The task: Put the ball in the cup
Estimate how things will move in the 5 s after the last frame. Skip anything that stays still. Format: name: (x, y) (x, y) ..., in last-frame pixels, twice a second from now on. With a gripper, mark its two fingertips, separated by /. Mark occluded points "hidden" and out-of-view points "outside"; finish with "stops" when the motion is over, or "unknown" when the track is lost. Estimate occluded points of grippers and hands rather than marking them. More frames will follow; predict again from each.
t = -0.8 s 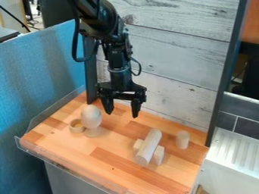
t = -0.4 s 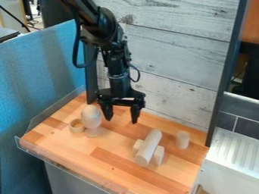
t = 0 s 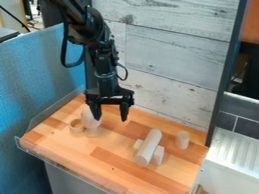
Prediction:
wooden ball on pedestal: (91, 120) (91, 120) (92, 120) (93, 119) (94, 118) (94, 118) (95, 117) (83, 108) (73, 106) (71, 110) (76, 111)
black robot gripper: (98, 120)/(124, 121) (87, 121)/(113, 122) (81, 122)/(107, 122) (81, 121)/(106, 121) (81, 121)/(106, 120) (82, 120)/(105, 119) (82, 119)/(106, 118) (70, 111)/(95, 110) (59, 108)/(85, 106) (58, 112)/(83, 110) (64, 113)/(88, 112)

